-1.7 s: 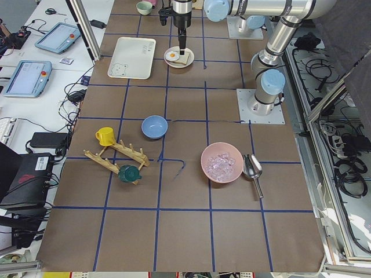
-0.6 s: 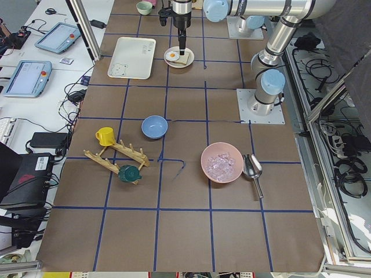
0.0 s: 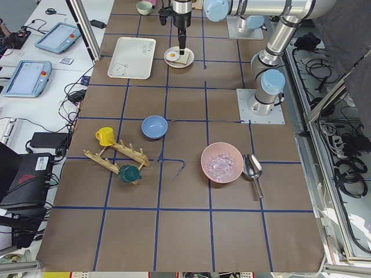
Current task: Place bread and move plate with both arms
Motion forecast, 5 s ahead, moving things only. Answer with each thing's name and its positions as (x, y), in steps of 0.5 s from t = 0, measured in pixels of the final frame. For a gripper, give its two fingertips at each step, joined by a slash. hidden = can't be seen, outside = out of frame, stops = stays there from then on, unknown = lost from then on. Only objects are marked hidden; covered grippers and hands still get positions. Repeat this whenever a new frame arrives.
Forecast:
robot's right gripper: outside outside outside outside outside outside (185, 1)/outside (185, 1)/outside (186, 1)/outside outside outside

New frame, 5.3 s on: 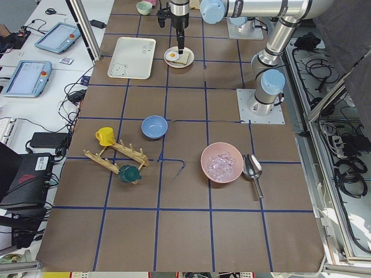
plain bread slice: hidden hidden hidden hidden (179, 46) (179, 47) (178, 49) (178, 51) (177, 55) stops
robot's left gripper: (181, 55)/(179, 43) (181, 55)/(179, 43) (181, 56)/(180, 44) (181, 56)/(180, 44) (181, 56)/(180, 44) (181, 56)/(179, 44) (180, 58)/(178, 46) (180, 58)/(178, 47) (180, 59)/(178, 47) (180, 59)/(179, 48) (178, 66)/(176, 54)
robot's right gripper: outside outside (173, 19)/(173, 18) (179, 39)/(179, 38) (179, 45)/(180, 45) (178, 48)/(178, 47) (177, 48)/(177, 48) (176, 51)/(176, 50) (174, 53)/(176, 49) (166, 41)/(169, 32) (165, 14)/(164, 5)

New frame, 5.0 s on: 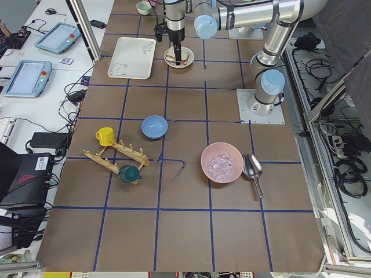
round cream plate: (179, 57) (179, 57) (179, 57) (179, 57) (179, 57) (177, 56) (175, 55) (169, 52) (158, 47) (147, 43) (137, 47)
plain bread slice: (177, 55) (177, 55) (177, 55) (177, 55) (177, 55) (175, 54) (173, 52) (167, 50) (156, 45) (145, 40) (134, 45)
bread slice with fried egg: (178, 57) (178, 57) (178, 57) (178, 57) (178, 57) (176, 56) (174, 55) (169, 53) (157, 48) (146, 44) (136, 48)
robot's left gripper: (178, 66)/(176, 55) (170, 67)/(170, 56) (171, 67)/(171, 58) (175, 70)/(174, 62) (177, 72)/(177, 64) (178, 71)/(178, 66) (178, 68)/(177, 67) (173, 60)/(173, 60) (166, 56)/(166, 55) (151, 54)/(151, 54) (140, 59)/(140, 59)
robot's right gripper: (165, 12)/(164, 3) outside outside stops

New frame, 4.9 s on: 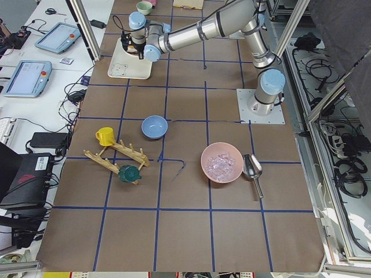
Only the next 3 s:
robot's left gripper: (141, 58)/(141, 58) (137, 63)/(137, 62) (137, 62)/(137, 62) (137, 62)/(136, 55) (140, 63)/(137, 50) (153, 56)/(150, 45) (168, 53)/(168, 42)

